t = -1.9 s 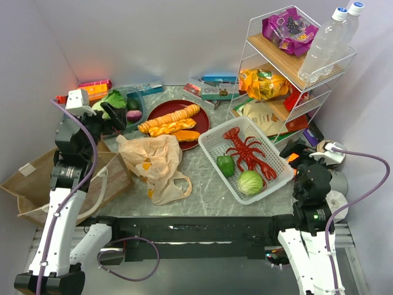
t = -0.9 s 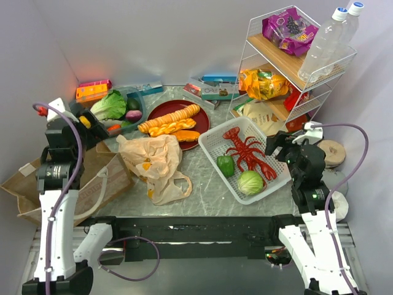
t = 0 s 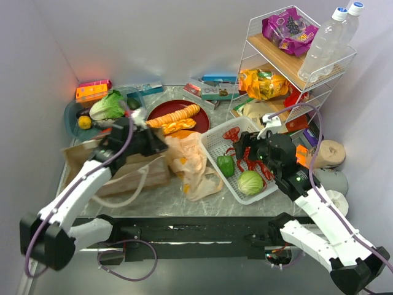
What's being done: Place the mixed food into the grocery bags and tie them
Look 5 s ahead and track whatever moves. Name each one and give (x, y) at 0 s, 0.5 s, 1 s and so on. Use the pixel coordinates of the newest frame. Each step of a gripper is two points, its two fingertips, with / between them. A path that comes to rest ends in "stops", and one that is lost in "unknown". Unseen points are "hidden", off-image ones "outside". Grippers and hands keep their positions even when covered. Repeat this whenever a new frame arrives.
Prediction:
brown jute tote bag: (115, 168) (132, 157) (132, 157) (133, 157) (139, 156) (151, 147) (152, 146) stops
peach plastic grocery bag: (191, 164) (198, 165) (198, 165) (198, 165) (200, 165) (205, 163) stops
robot's left gripper: (167, 146)/(168, 146) (168, 132)/(185, 130) (87, 127)/(111, 117) (74, 153)/(99, 142) (104, 151)/(106, 150) (118, 140)/(118, 140) (120, 140)/(120, 140) (122, 139)/(122, 139) stops
robot's right gripper: (234, 143)/(253, 140) (227, 140)/(245, 137) (192, 138)/(210, 130) (164, 141)/(182, 132) (182, 138)/(182, 138) (196, 136)/(210, 131) (275, 76)/(303, 80) (302, 55)/(331, 61) (305, 55)/(332, 60) (307, 51)/(331, 58) (311, 50)/(331, 56)

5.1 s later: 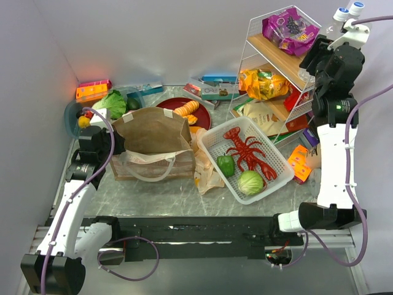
clear water bottle: (322, 47) (317, 47) (308, 38) (204, 78) (167, 117) (154, 140) (156, 151) (158, 158) stops
robot's right gripper: (311, 50)/(331, 56) (306, 51)/(325, 55) (298, 42)/(318, 43) (203, 84)/(218, 74) (149, 143)/(155, 130) (162, 152)/(167, 139) (164, 161)/(168, 148) (163, 169)/(168, 155) (155, 156)/(163, 136) (221, 79)/(245, 69) (296, 46)/(326, 49)

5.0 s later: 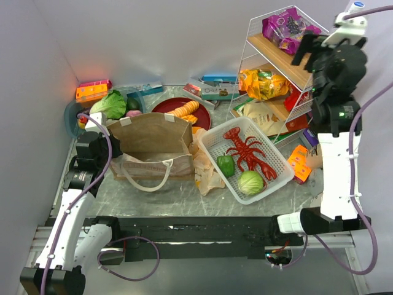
clear water bottle: (336, 41) (336, 41) (336, 41) (336, 39) (334, 38) (329, 35) (316, 26) (218, 72) (157, 136) (152, 146) (156, 154)
robot's right gripper: (304, 43)/(335, 47) (324, 45)/(354, 52) (323, 43)/(351, 48) (324, 41)/(345, 43) (323, 39)/(343, 41) (319, 36)/(339, 38) (300, 26)/(324, 23) (174, 95)/(184, 80) (153, 156)/(156, 141) (156, 162)/(159, 149) (156, 167)/(160, 147)

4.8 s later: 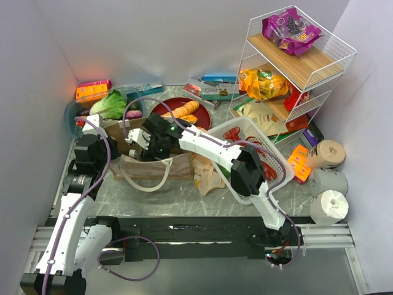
purple snack packet: (290, 31) (290, 31) (290, 31) (290, 31) (290, 31) (290, 31) (289, 31) (266, 45) (218, 70) (165, 126) (154, 143)
robot's right gripper: (157, 167)/(160, 152) (150, 161)/(154, 141) (176, 124)/(189, 102) (253, 52)/(280, 46) (285, 40)/(312, 41) (285, 45)/(310, 47) (297, 44)/(297, 44) (286, 42)/(286, 42) (237, 60)/(237, 60) (173, 114)/(173, 114) (159, 129)/(159, 129)

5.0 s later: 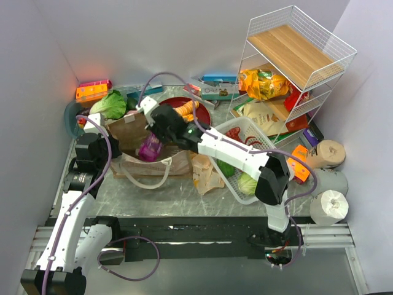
brown jute tote bag: (151, 146) (151, 146) (150, 146) (150, 146) (150, 146) (150, 146) (150, 146) (149, 147) (149, 148) (147, 148) (139, 146)
purple snack packet: (154, 144) (164, 152) (166, 154) (166, 154) (166, 154) (166, 154) (166, 154) (164, 154) (162, 155) (161, 155) (155, 157)
orange snack packet: (264, 84) (264, 84) (264, 84) (264, 84) (262, 85) (202, 97) (163, 120) (144, 147) (139, 157) (137, 156) (125, 155)
robot's left gripper: (117, 141)/(117, 141) (117, 141)/(117, 141) (117, 141)/(117, 141) (117, 141)/(117, 141) (117, 141)/(117, 141) (116, 141)/(116, 141) (116, 141)/(116, 141) (116, 142)/(116, 142) (115, 142)/(115, 142) (114, 142)/(114, 142) (96, 135)/(96, 135)
robot's right gripper: (159, 132)/(159, 131) (166, 119)/(184, 102) (214, 82)/(237, 73) (232, 85)/(252, 74) (250, 85)/(254, 83) (216, 81)/(216, 81) (179, 107)/(179, 107) (140, 152)/(140, 152) (150, 140)/(167, 125) (169, 142)/(188, 133) (177, 143)/(177, 143)

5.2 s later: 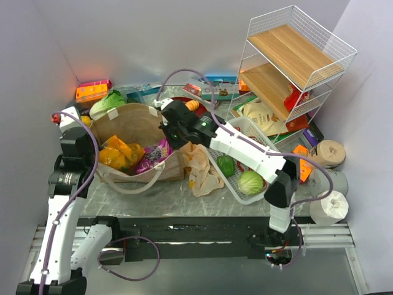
brown jute tote bag: (136, 145) (105, 162) (80, 172) (79, 173) (79, 172) (76, 173) (73, 175) stops
peach plastic grocery bag: (200, 163) (196, 163) (194, 162) (191, 160) (191, 160) (191, 160) (191, 160) (191, 160) (190, 160) (177, 157) (191, 154)
purple snack packet: (153, 157) (125, 167) (103, 169) (103, 168) (103, 168) (99, 170) (96, 169) (97, 167) (97, 167) (96, 165) (95, 162)
orange snack packet: (120, 154) (95, 172) (74, 182) (71, 186) (70, 186) (70, 189) stops
robot's left gripper: (87, 138)/(87, 138) (60, 162)/(60, 162) (27, 180)/(42, 154) (78, 116)/(104, 110) (96, 141)/(117, 133) (98, 140)/(98, 140) (62, 137)/(80, 125) (85, 106)/(111, 99) (127, 106)/(149, 109) (145, 116)/(161, 130) (163, 137)/(175, 153)
robot's right gripper: (170, 144)/(170, 144) (134, 152)/(134, 152) (102, 155)/(108, 149) (144, 120)/(158, 109) (182, 122)/(199, 115) (190, 123)/(207, 115) (172, 143)/(189, 133) (169, 159)/(186, 148) (186, 164)/(191, 160) (189, 140)/(189, 140) (204, 144)/(204, 144)

